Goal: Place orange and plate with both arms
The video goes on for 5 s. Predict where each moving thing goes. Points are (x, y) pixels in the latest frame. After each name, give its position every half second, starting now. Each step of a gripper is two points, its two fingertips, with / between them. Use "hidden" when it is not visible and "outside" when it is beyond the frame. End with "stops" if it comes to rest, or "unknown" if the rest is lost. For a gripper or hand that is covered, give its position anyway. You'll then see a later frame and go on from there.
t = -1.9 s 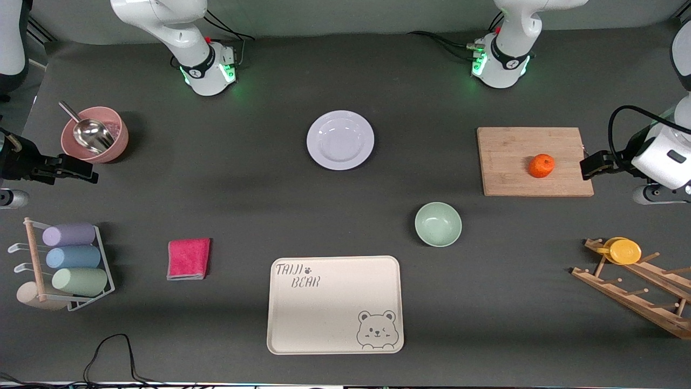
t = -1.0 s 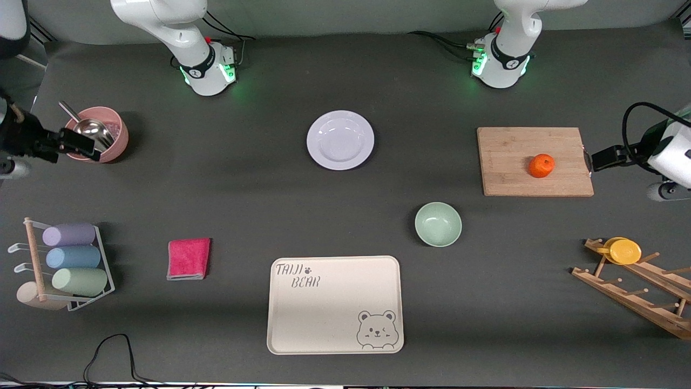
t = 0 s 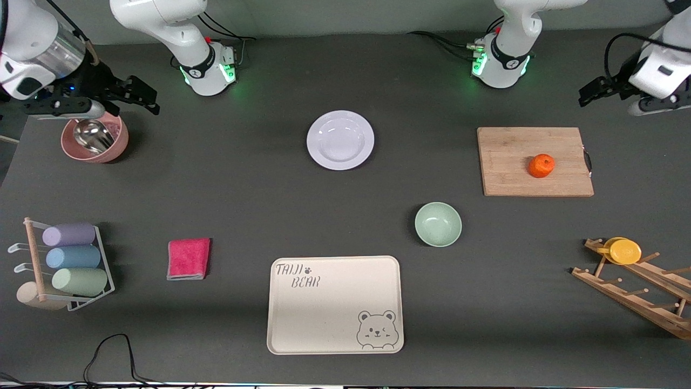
orange: (542, 165) (542, 165) (542, 165) (542, 165) (544, 167) (565, 163) (595, 157) (601, 146) (531, 153) (454, 157) hidden
robot's left gripper: (582, 103)/(620, 96) (550, 136)/(581, 130) (536, 162)/(564, 157) (528, 166)/(555, 161) (531, 167)/(551, 164) (536, 172)/(556, 169) (572, 162)/(598, 159) (599, 142)/(632, 139) (542, 149)/(572, 145) (437, 157)/(464, 148) (360, 154)/(382, 145)
robot's right gripper: (120, 113)/(157, 112) (165, 115)/(194, 107) (216, 128)/(233, 116) (250, 139)/(258, 126) (269, 150)/(275, 139) (277, 148)/(281, 137) (277, 148)/(281, 138) (282, 147)/(284, 142) stops

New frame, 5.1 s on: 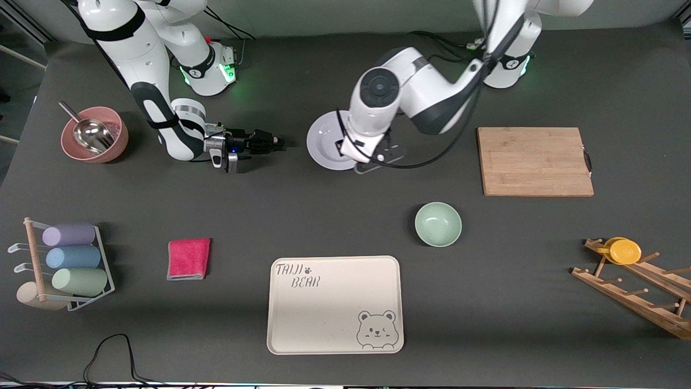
orange: hidden hidden hidden hidden hidden (338, 144) (338, 144) (338, 144) (339, 144) (339, 147) (339, 169)
pale lavender plate: (340, 140) (340, 140) (340, 140) (340, 140) (340, 140) (340, 140) (340, 140) (341, 140) (342, 140) (342, 143) (342, 164)
robot's left gripper: (348, 153)/(370, 144) (335, 144)/(354, 137) (331, 148)/(349, 140) (329, 149)/(352, 140) (344, 167)/(368, 154) (441, 186)/(475, 175) (548, 177)/(588, 171) (576, 170)/(617, 164) (575, 169)/(617, 163) (583, 162)/(626, 156) (590, 159)/(634, 152)
robot's right gripper: (283, 147)/(285, 142) (283, 147)/(285, 142) (283, 147)/(285, 143) (284, 147)/(286, 143) (285, 147)/(287, 142) (290, 146)/(292, 141) (302, 147)/(305, 142) (314, 148)/(316, 143) (317, 147)/(317, 146) (318, 149)/(318, 149) (311, 162)/(311, 161)

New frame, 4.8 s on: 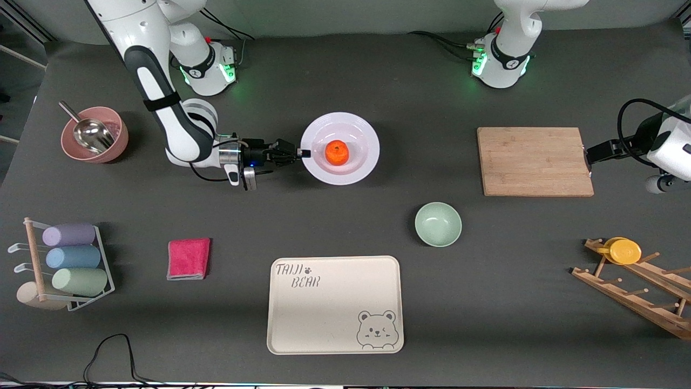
orange: (337, 152) (341, 194) (339, 267) (336, 294) (333, 307) stops
pale lavender plate: (340, 148) (345, 190) (344, 261) (340, 288) (337, 301) stops
robot's right gripper: (311, 155)/(311, 154) (315, 194)/(315, 194) (312, 265)/(312, 265) (309, 297)/(310, 297) (306, 299)/(306, 299) (305, 298)/(306, 298) (298, 296)/(304, 296) (264, 292)/(280, 292) (173, 255)/(201, 249) (101, 192)/(136, 184) (71, 175)/(112, 171)

